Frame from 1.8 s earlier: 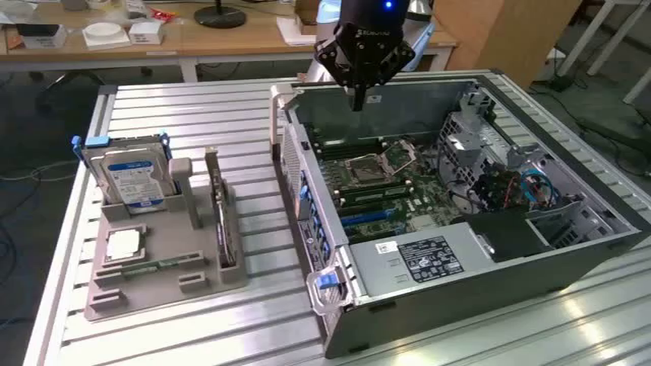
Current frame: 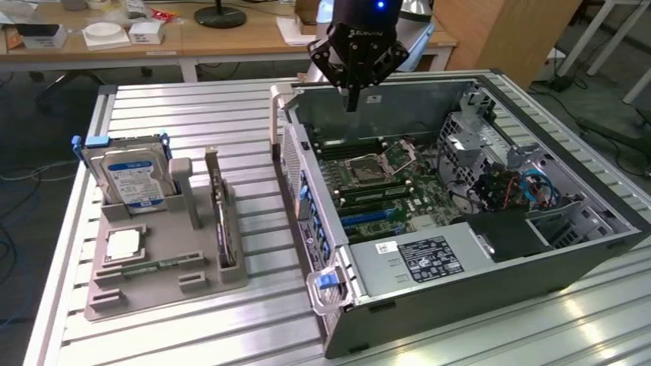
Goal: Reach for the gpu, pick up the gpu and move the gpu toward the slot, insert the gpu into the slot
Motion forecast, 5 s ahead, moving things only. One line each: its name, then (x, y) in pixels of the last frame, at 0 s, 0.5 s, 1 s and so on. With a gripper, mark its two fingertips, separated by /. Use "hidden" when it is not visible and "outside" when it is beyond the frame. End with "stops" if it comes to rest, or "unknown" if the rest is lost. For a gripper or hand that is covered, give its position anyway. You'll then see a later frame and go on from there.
gripper: (348, 111)/(348, 111) (345, 111)/(345, 111) (342, 111)/(342, 111) (338, 112)/(338, 112) (334, 112)/(334, 112) (329, 112)/(329, 112) (324, 113)/(324, 113) (319, 113)/(319, 113) (313, 114)/(313, 114) (308, 114)/(308, 114) (303, 115)/(303, 115)

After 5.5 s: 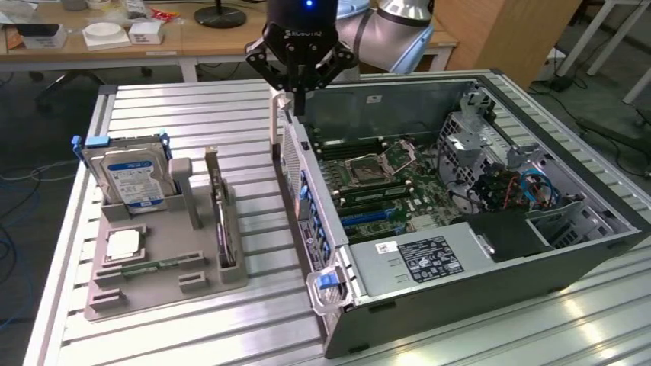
gripper: (297, 115)/(297, 115) (293, 116)/(292, 116) (286, 117)/(286, 117) (280, 117)/(280, 117) (275, 118)/(275, 118) (270, 118)/(270, 118) (264, 119)/(264, 119) (259, 119)/(259, 119) (253, 120)/(253, 120) (248, 120)/(247, 120) (242, 121)/(242, 121)

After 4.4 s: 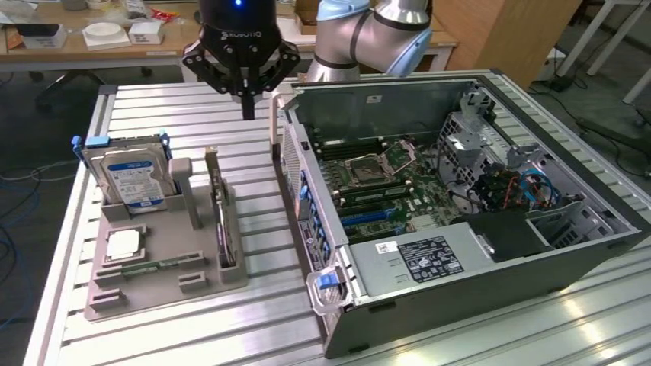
gripper: (249, 120)/(249, 120) (243, 120)/(243, 121) (237, 121)/(237, 121) (231, 122)/(231, 122) (226, 122)/(226, 122) (220, 123)/(220, 123) (215, 123)/(215, 123) (210, 124)/(210, 124) stops

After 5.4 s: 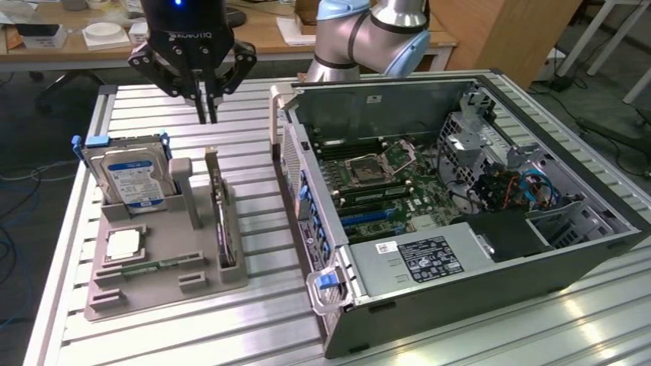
gripper: (210, 124)/(208, 124) (219, 123)/(199, 124) (224, 122)/(193, 124) (224, 122)/(193, 125) (224, 123)/(193, 126) (224, 125)/(193, 129) (223, 130)/(192, 133) (224, 136)/(193, 140) (224, 140)/(193, 143) (225, 143)/(194, 147) (225, 147)/(195, 151)

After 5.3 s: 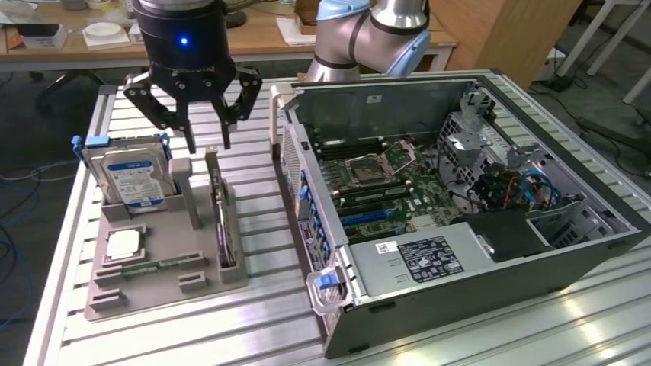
gripper: (226, 149)/(195, 153) (226, 152)/(196, 156) (227, 156)/(196, 160) (227, 160)/(196, 164) (228, 164)/(197, 168) (228, 167)/(198, 171) (229, 170)/(199, 174) (229, 173)/(199, 177) (229, 176)/(200, 180) (230, 179)/(200, 183) (230, 182)/(201, 186)

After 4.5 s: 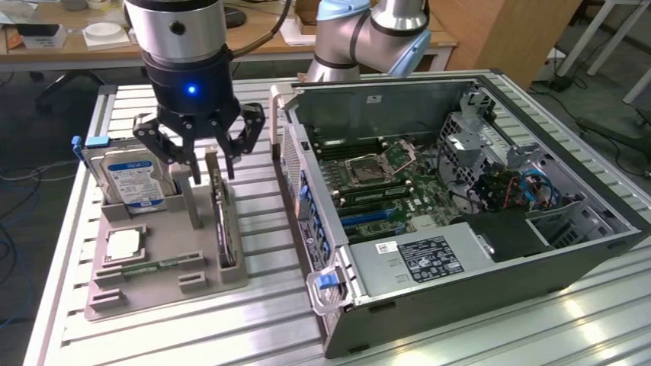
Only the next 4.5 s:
gripper: (230, 179)/(200, 183) (230, 182)/(201, 186) (231, 185)/(201, 189) (231, 187)/(202, 192) (231, 190)/(202, 194) (232, 193)/(203, 197) (232, 195)/(203, 200) (232, 198)/(204, 202) (233, 201)/(204, 205) (233, 203)/(205, 208)

